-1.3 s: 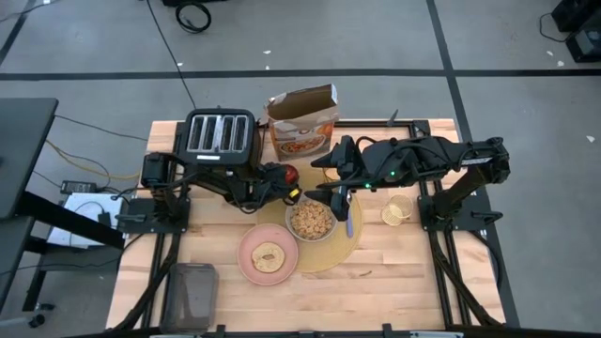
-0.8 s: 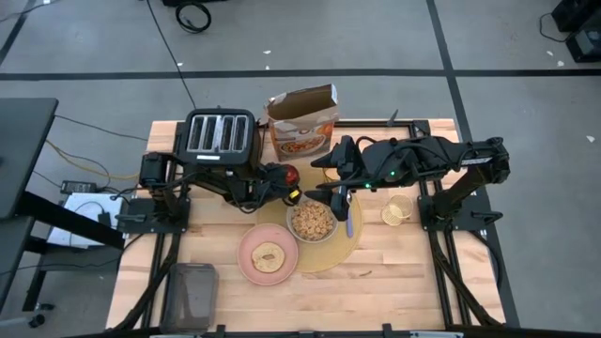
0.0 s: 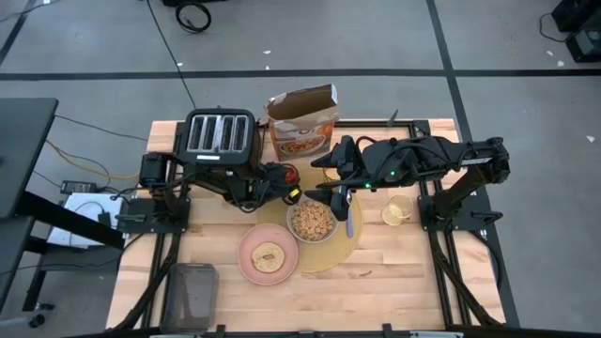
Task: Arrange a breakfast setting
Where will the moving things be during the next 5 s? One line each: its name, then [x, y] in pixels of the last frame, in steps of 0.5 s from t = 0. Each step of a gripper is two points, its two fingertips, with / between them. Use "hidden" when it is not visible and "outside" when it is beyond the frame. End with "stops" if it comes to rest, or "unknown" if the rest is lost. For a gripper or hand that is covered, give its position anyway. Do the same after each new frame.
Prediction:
robot's left gripper: [283, 167]/[300, 178] [284, 165]/[301, 177] [283, 163]/[301, 176] [283, 153]/[299, 165] [273, 145]/[281, 163] [249, 144]/[257, 164] [236, 155]/[241, 179] [232, 167]/[237, 189] [233, 175]/[236, 199] stops
robot's right gripper: [303, 193]/[310, 166] [303, 193]/[310, 165] [301, 195]/[307, 167] [299, 186]/[301, 157] [302, 178]/[301, 170] [346, 174]/[346, 171] [371, 182]/[371, 178] [380, 179]/[380, 175] [373, 193]/[373, 189] stops

